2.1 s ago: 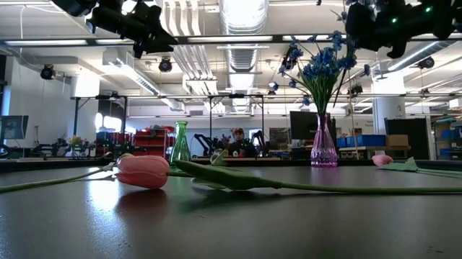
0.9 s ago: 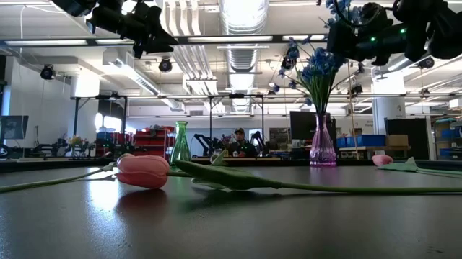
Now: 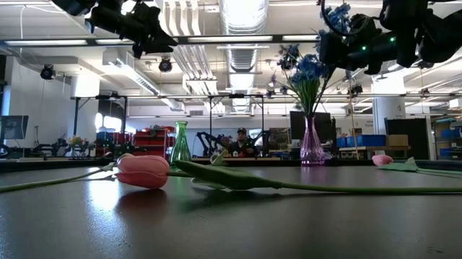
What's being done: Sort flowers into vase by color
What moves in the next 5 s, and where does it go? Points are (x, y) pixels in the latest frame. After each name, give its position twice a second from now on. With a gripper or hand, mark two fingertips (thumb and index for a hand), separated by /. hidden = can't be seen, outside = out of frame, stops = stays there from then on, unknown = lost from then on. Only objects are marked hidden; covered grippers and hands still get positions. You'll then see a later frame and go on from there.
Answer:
purple glass vase: (312, 142) (312, 142) (312, 142) (312, 142) (312, 142) (312, 142) (312, 142) (303, 142) (300, 142) stops
blue flower bunch: (332, 49) (329, 40) (323, 20) (345, 10) (348, 32) (340, 42) (333, 52) (325, 56) (323, 56) stops
blue flower bunch: (308, 86) (309, 85) (309, 85) (309, 85) (309, 85) (309, 85) (309, 85) (300, 86) (298, 86) stops
robot's left gripper: (173, 50)/(177, 45) (175, 48)/(177, 44) (176, 47)/(177, 46) (176, 48)/(176, 46) (176, 47)/(177, 46) (176, 47)/(177, 46) (176, 47)/(177, 46) (176, 47)/(177, 46) (207, 61)/(207, 61) (251, 84)/(251, 84) (276, 116)/(277, 114)
robot's right gripper: (323, 63)/(324, 63) (321, 59)/(321, 59) (315, 40)/(315, 40) (334, 20)/(335, 20) (340, 48)/(340, 48) (333, 59)/(333, 59) (327, 63)/(327, 63) (323, 70)/(323, 70) (321, 69)/(321, 70) (318, 69)/(319, 69) (317, 69)/(317, 69)

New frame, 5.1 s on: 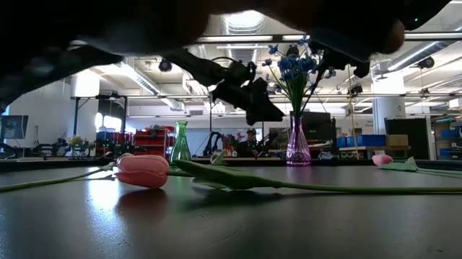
wad of black tape: (352, 25) (339, 86) (325, 147) (324, 145) (329, 143) (332, 142) (332, 142) (332, 142) (331, 140) (329, 137) (334, 137)
human hand: (307, 25)/(396, 42) (273, 85)/(422, 111) (238, 144)/(448, 180) (247, 141)/(450, 141) (256, 140)/(450, 125) (260, 138)/(448, 120) (260, 137)/(448, 119) (261, 137)/(447, 117) (263, 136)/(445, 114) (261, 132)/(441, 106) (269, 129)/(440, 102)
robot's left gripper: (280, 119)/(282, 115) (289, 123)/(293, 118) (297, 121)/(299, 118) (297, 121)/(299, 119) (298, 120)/(299, 118) (298, 118)/(299, 116) stops
robot's right gripper: (317, 69)/(317, 69) (316, 69)/(316, 69) (315, 69)/(315, 69) (306, 69)/(306, 69) (301, 78)/(302, 79) (295, 54)/(305, 60) (305, 45)/(313, 48) (303, 70)/(304, 70) (301, 71)/(302, 71) (314, 33)/(324, 37) (311, 19)/(321, 25)

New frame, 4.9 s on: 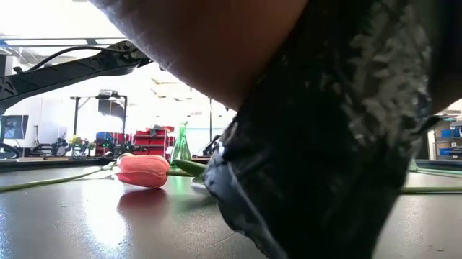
wad of black tape: (332, 137) (343, 137) (354, 137) (365, 137) (364, 135) (369, 127) (404, 128) (417, 168) (424, 181) (429, 189) (439, 116)
human hand: (267, 129)/(439, 101) (277, 126)/(445, 108) (286, 122)/(452, 115) (296, 119)/(458, 122) (297, 114)/(458, 121) (312, 106)/(459, 112) (365, 105)/(461, 112) (385, 140)/(461, 161) (398, 155)/(461, 177) (406, 158)/(461, 180) (419, 78)/(461, 99)
robot's left gripper: (298, 116)/(299, 114) (298, 114)/(300, 112) (299, 113)/(300, 111) (299, 112)/(300, 110) (299, 113)/(300, 111) (299, 112)/(300, 110) (302, 100)/(303, 98) (304, 105)/(305, 104) (305, 106)/(306, 105) (306, 108)/(307, 106) (307, 103)/(308, 101)
robot's right gripper: (309, 33)/(319, 38) (319, 27)/(329, 32) (312, 53)/(321, 57) (300, 57)/(308, 62) (302, 68)/(302, 68) (300, 76)/(300, 76) (298, 46)/(306, 51) (323, 41)/(331, 47) (322, 101)/(332, 105) (312, 103)/(323, 107) (313, 79)/(320, 84)

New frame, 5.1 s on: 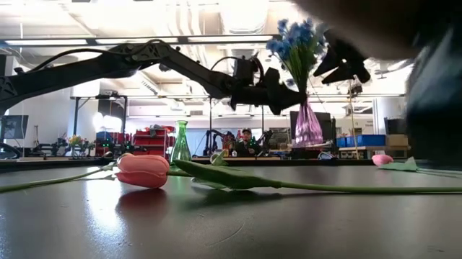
purple glass vase: (308, 122) (305, 104) (306, 104) (305, 103) (310, 102) (314, 113) (319, 124) (317, 132) (314, 139) stops
blue flower bunch: (305, 56) (298, 45) (297, 45) (294, 45) (294, 47) (304, 54) (314, 60) (316, 68) (316, 75) stops
blue flower bunch: (297, 62) (289, 50) (290, 50) (287, 50) (286, 52) (296, 60) (306, 68) (308, 74) (308, 81) stops
wad of black tape: (442, 97) hidden hidden hidden hidden hidden (182, 16) (155, 11) (122, 5) hidden hidden
human hand: (422, 58)/(461, 79) outside outside outside outside outside (180, 18)/(235, 4) outside outside outside outside
robot's left gripper: (306, 97)/(306, 95) (302, 81)/(302, 77) (302, 79)/(301, 75) (301, 78)/(300, 74) (296, 76)/(294, 69) (287, 77)/(285, 70) (276, 82)/(276, 80) (268, 89)/(268, 89) (266, 92)/(266, 92) (266, 92)/(266, 92) (274, 90)/(274, 90)
robot's right gripper: (314, 76)/(321, 82) (310, 76)/(320, 87) (294, 82)/(304, 93) (291, 88)/(294, 91) (293, 83)/(296, 86) (303, 73)/(306, 75) (306, 101)/(309, 102) (306, 120)/(309, 120) (304, 128)/(307, 128) (304, 124)/(313, 125) (324, 112)/(334, 114)

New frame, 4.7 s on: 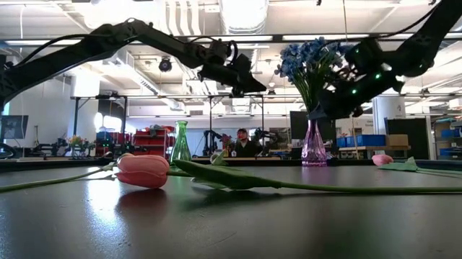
pink tulip: (413, 166) (413, 166) (413, 166) (413, 166) (413, 166) (413, 166) (412, 166) (411, 166) (378, 146) (323, 114) (269, 81)
robot's left gripper: (266, 89)/(266, 89) (285, 95)/(285, 95) (271, 86)/(271, 86) (216, 68)/(216, 68) (180, 71)/(180, 71) (178, 67)/(178, 67) (176, 71)/(176, 71) (176, 72)/(176, 72) (175, 74)/(175, 74) (174, 77)/(174, 77) (167, 48)/(167, 48)
robot's right gripper: (309, 119)/(319, 120) (336, 105)/(346, 108) (361, 84)/(366, 87) (383, 90)/(387, 93) (379, 96)/(393, 104) (396, 117)/(413, 122) (404, 141)/(422, 141) (407, 164)/(426, 162) (397, 165)/(400, 166) (383, 139)/(383, 140) (297, 72)/(297, 72)

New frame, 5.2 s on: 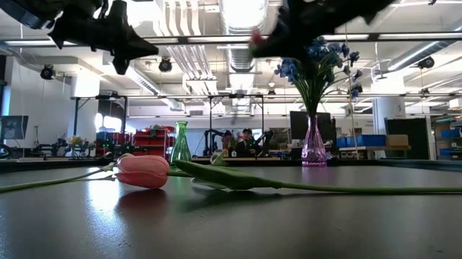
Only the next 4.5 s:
pink tulip: (247, 68) (197, 55) (183, 56) (183, 50) (185, 71) (185, 78) (185, 86) (185, 90) stops
robot's left gripper: (159, 51)/(159, 51) (152, 48)/(152, 48) (145, 51)/(145, 51) (144, 51)/(144, 51) (144, 53)/(144, 53) (146, 57)/(146, 57) (147, 60)/(147, 60) (144, 68)/(144, 68) (134, 87)/(134, 87) (117, 115)/(121, 112)
robot's right gripper: (259, 57)/(259, 57) (196, 38)/(196, 38) (185, 52)/(185, 52) (188, 37)/(188, 37) (190, 59)/(190, 59) (188, 68)/(190, 69) (191, 70)/(198, 72) (220, 53)/(223, 54) (227, 56)/(227, 56) (262, 39)/(262, 39)

